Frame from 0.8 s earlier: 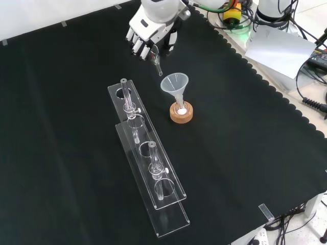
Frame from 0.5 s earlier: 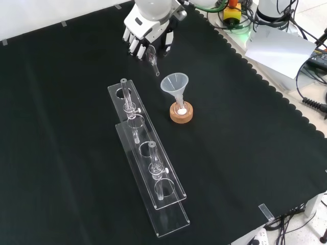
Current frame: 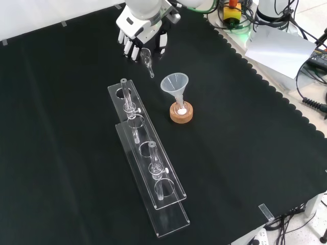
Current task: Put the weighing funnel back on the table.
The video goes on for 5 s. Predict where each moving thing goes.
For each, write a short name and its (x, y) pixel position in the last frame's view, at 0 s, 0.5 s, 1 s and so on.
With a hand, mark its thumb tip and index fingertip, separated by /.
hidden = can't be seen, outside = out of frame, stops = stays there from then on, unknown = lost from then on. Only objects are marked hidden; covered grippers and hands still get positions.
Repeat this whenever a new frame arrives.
glass weighing funnel: (147, 61) (143, 67) (141, 72) (140, 78) (142, 84) (143, 89) (143, 93) (143, 95) (143, 96) stops
five-fingered robot hand: (157, 58)/(136, 62) (154, 64)/(132, 67) (151, 70)/(129, 73) (151, 75)/(129, 78) (153, 81)/(131, 84) (153, 87)/(132, 90) (153, 90)/(131, 94) (153, 93)/(131, 96) (153, 94)/(132, 97) (153, 95)/(132, 99) (151, 95)/(125, 98)

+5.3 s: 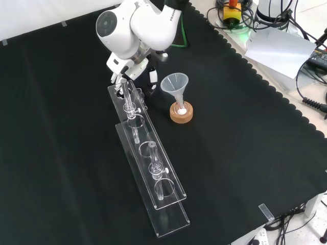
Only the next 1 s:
five-fingered robot hand: (150, 94)/(121, 97) (151, 89)/(115, 88) (150, 75)/(113, 78)

